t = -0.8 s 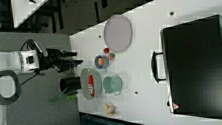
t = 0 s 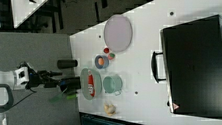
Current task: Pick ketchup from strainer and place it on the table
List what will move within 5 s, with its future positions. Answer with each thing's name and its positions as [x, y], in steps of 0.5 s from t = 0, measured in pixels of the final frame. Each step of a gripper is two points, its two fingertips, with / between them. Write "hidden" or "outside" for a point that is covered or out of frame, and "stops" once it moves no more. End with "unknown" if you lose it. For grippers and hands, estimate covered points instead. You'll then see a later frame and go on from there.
red ketchup bottle: [91, 85] [91, 85] [91, 85] [91, 85] [91, 85] [90, 84] [89, 85] [77, 83] [89, 70] [102, 57] [114, 62]
black robot gripper: [62, 74]/[66, 82] [70, 85]/[73, 89] [77, 91]/[80, 93] [85, 90]/[87, 92] [92, 89]/[94, 91] [92, 88]/[94, 89] [90, 89]/[92, 91] [78, 88]/[80, 89] [89, 76]/[93, 77] [102, 64]/[106, 65] [114, 69]/[118, 70]

